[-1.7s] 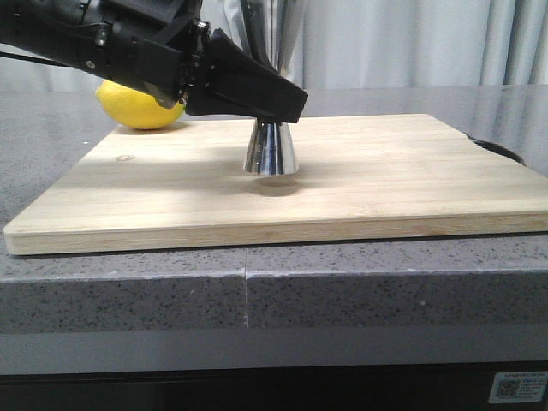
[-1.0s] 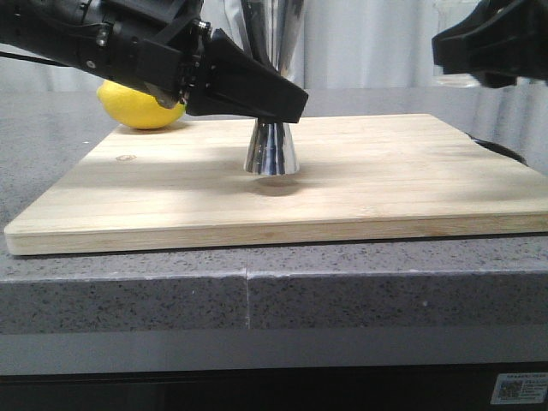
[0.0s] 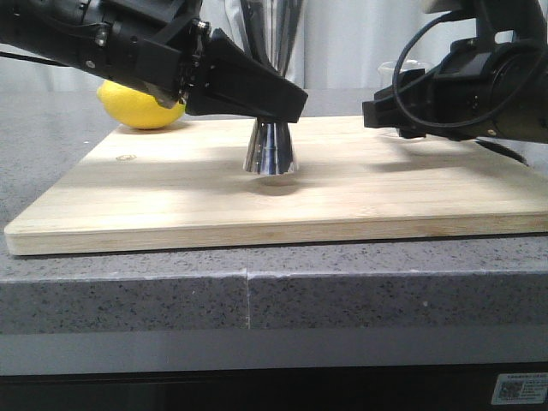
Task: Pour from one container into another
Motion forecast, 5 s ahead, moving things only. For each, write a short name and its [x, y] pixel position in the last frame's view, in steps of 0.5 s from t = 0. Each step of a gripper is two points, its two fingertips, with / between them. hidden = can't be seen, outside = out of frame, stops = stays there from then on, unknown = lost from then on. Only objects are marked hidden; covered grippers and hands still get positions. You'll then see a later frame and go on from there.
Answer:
small clear glass beaker: [404, 100] [408, 104] [412, 107] [414, 109] stops
robot's right gripper: [380, 100]/[414, 93] [391, 101]/[425, 95] [389, 111]/[422, 104] [388, 112]/[422, 105] [387, 113]/[422, 106] [387, 114]/[424, 107] [389, 114]/[426, 107] [388, 121]/[428, 113] [383, 126]/[433, 116] [393, 105]/[444, 96] [420, 66]/[476, 59]

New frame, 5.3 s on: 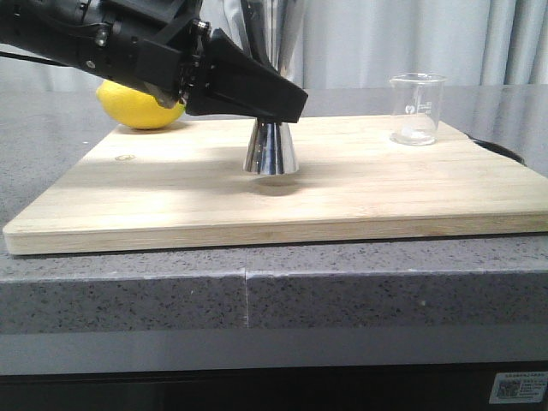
steel double-cone jigger: [271, 84] [251, 74] [227, 66] [212, 66] [209, 75] [208, 78] [208, 82] [206, 88] stops
robot's left gripper: [305, 108]/[306, 110] [288, 92]/[289, 94] [239, 84]/[240, 86] [240, 80]/[241, 82] [235, 92]/[237, 95] [235, 94]/[237, 97] [234, 97]/[236, 100] [232, 106]/[234, 110] stops

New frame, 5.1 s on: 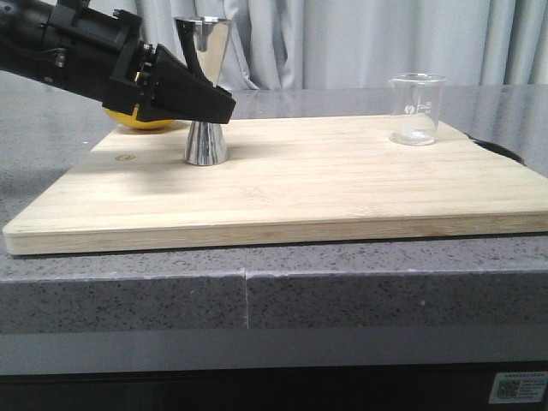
robot's left gripper: [232, 109]/[233, 113] [232, 109]/[233, 113] [231, 108]/[234, 115] [229, 107]/[234, 119] [223, 124]/[228, 136] [203, 105]/[207, 117] [147, 72]/[149, 81] outside outside stops

